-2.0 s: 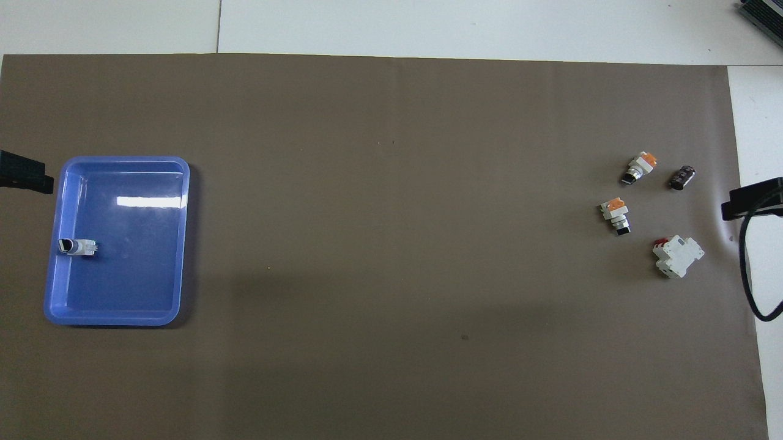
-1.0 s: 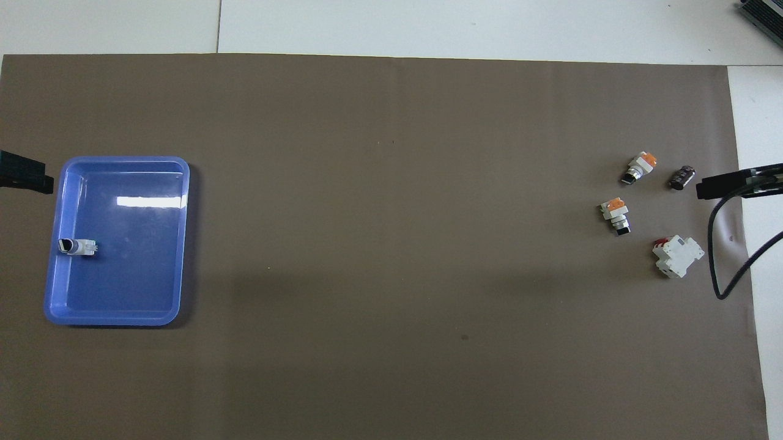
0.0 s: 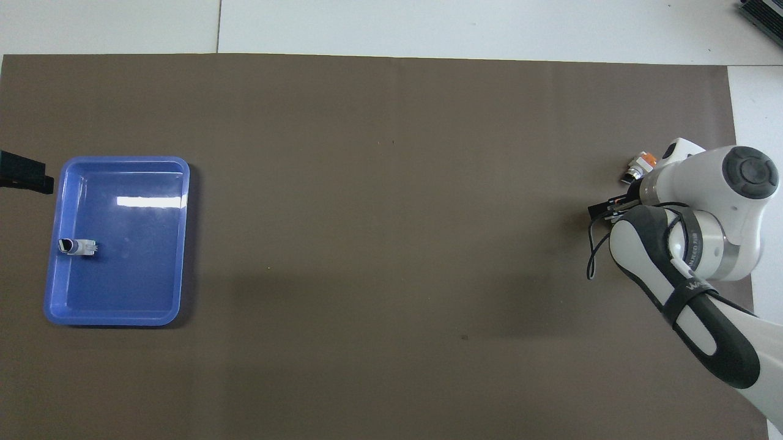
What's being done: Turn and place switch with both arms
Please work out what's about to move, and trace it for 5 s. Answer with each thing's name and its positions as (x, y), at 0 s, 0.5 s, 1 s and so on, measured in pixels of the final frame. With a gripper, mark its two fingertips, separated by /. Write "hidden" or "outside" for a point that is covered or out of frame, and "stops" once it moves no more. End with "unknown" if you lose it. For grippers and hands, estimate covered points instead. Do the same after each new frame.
white and orange rotary switch: hidden hidden hidden (529, 192) (418, 162) (309, 164) (257, 191) stops
robot's left gripper: (45, 185)/outside (45, 185)/outside (45, 185)/outside (45, 185)/outside (45, 186)/outside (71, 197)/(2, 197) (116, 188)/(59, 203) (179, 181)/(151, 209) (197, 194)/(184, 216) (228, 197)/(217, 215) (229, 184)/(220, 201)
robot's right gripper: (632, 200)/(592, 211) (625, 203)/(594, 213) (615, 207)/(598, 209) (535, 192)/(521, 178) (418, 173)/(414, 150) (305, 177)/(310, 152) (259, 201)/(258, 175) stops

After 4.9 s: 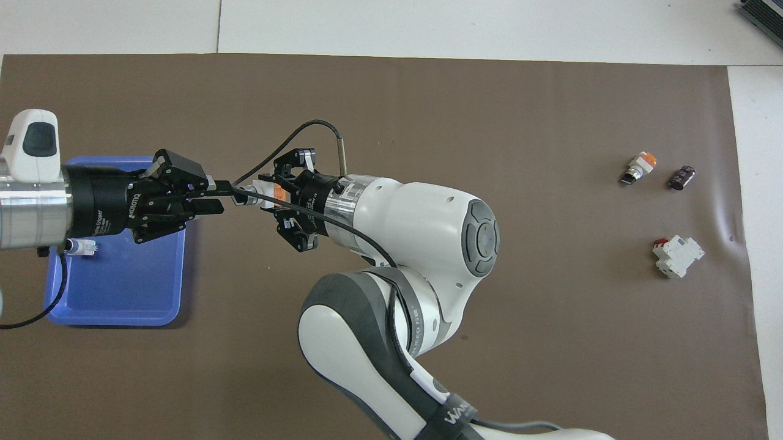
white and orange rotary switch: (259, 192) (259, 192) (259, 192) (259, 192) (259, 192) (259, 190) (259, 186) (259, 186) (255, 189) (253, 189) (231, 183)
robot's left gripper: (229, 187)/(220, 204) (245, 185)/(237, 201) (243, 189)/(237, 200) (241, 192)/(238, 197) (240, 192)/(238, 197) (240, 189)/(239, 195) (239, 185)/(240, 191) (237, 185)/(239, 192) (231, 188)/(234, 193) (228, 190)/(232, 195) (214, 184)/(217, 189)

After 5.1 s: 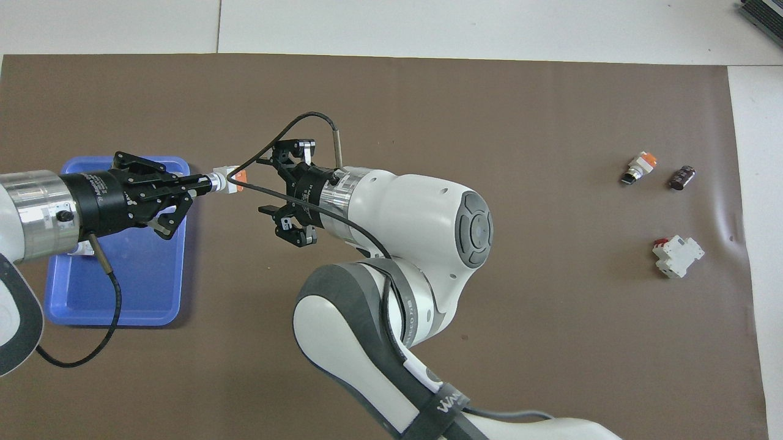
white and orange rotary switch: (225, 181) (202, 183) (166, 195) (121, 213) (113, 221) (117, 237) (134, 260) stops
robot's left gripper: (200, 180)/(204, 185) (186, 181)/(190, 186) (138, 194)/(141, 199) (95, 213)/(95, 218) (93, 218)/(91, 222) (101, 232)/(96, 234) (121, 257)/(116, 258) stops
robot's right gripper: (262, 205)/(260, 163) (314, 197)/(300, 141) (467, 170)/(430, 130) (626, 172)/(572, 149) (748, 185)/(683, 169) (756, 195)/(691, 179) (772, 217)/(704, 208) (767, 226)/(700, 216) (766, 215)/(699, 205) (768, 213)/(701, 203) (782, 211)/(716, 199)

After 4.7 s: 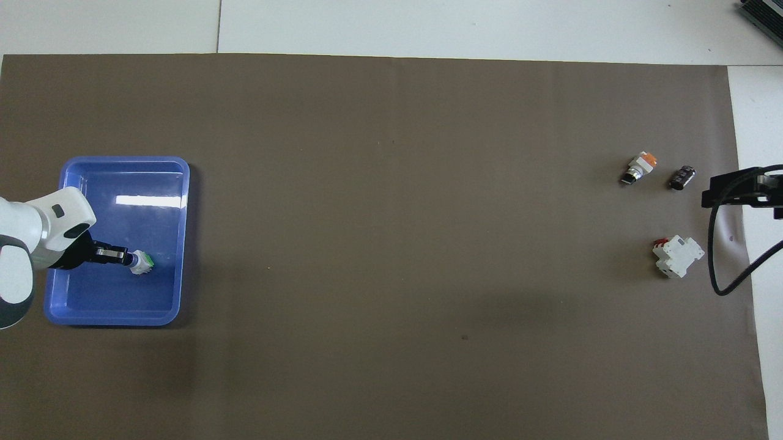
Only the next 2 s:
robot's left gripper: (126, 258)/(121, 258) (129, 256)/(118, 254) (124, 238)/(107, 235) (121, 215)/(101, 211) (70, 219)/(45, 215)

